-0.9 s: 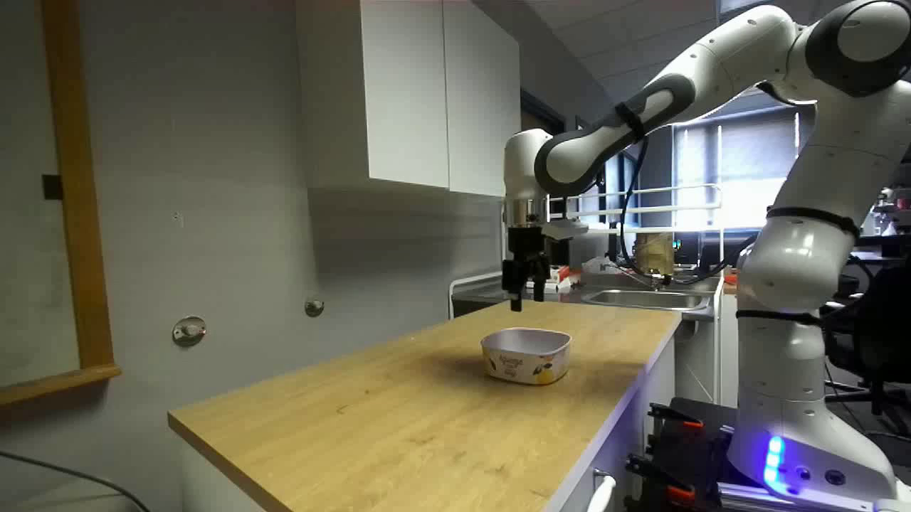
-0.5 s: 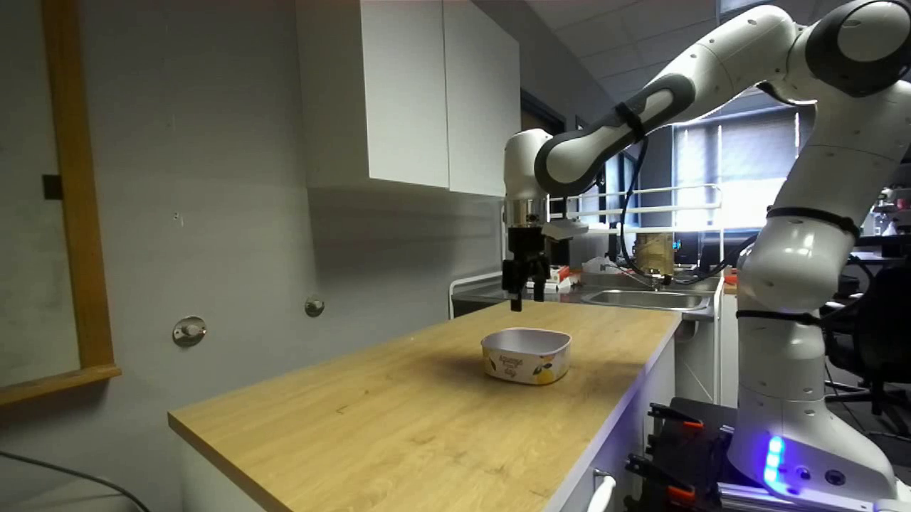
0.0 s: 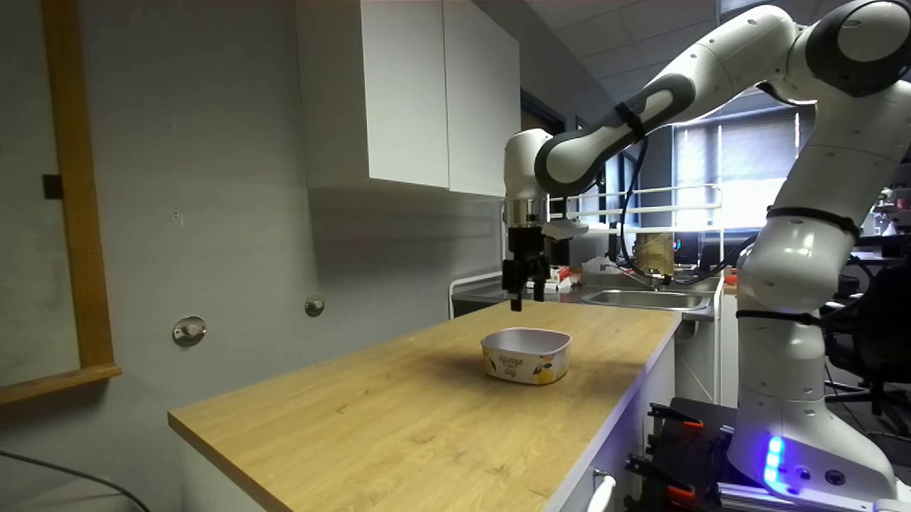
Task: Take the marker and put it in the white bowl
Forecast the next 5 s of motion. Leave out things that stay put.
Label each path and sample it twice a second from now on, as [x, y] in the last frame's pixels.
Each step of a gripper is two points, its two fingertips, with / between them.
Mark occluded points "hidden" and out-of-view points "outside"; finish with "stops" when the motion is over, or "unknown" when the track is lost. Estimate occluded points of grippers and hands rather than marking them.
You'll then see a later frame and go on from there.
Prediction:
green marker: hidden hidden hidden hidden hidden hidden hidden [534, 329] [527, 319] [515, 303] [505, 289]
gripper: [537, 299]/[517, 308] [538, 297]/[519, 307] [540, 285]/[533, 297] [542, 291]/[538, 298] [531, 304]/[529, 311] [518, 319]/[516, 325] [523, 331]/[521, 337] [524, 330]/[524, 332] [525, 324]/[523, 326] [508, 294]/[503, 296] [497, 277]/[490, 279]

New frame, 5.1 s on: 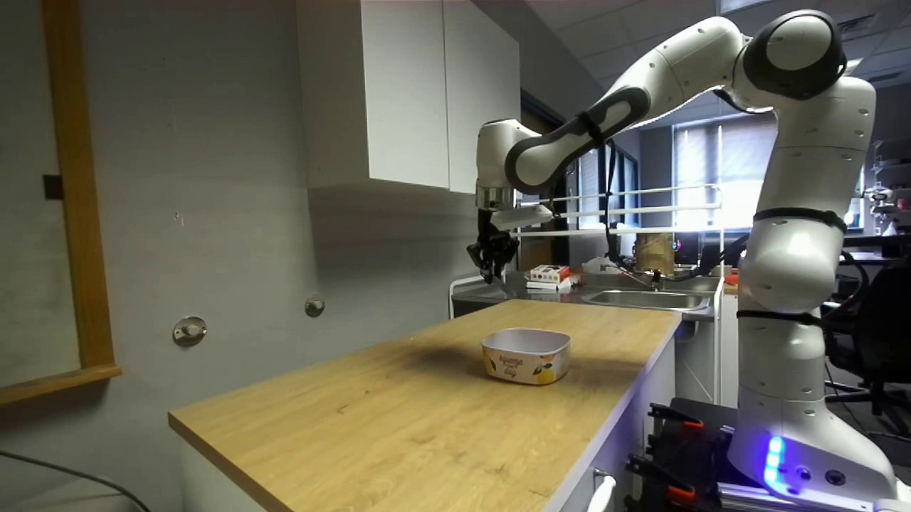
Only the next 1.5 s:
green marker: [503, 286] [511, 302] [524, 319] [531, 340]
gripper: [496, 278]/[489, 280] [504, 294]/[496, 297] [519, 308]/[511, 311] [530, 313]/[516, 319]

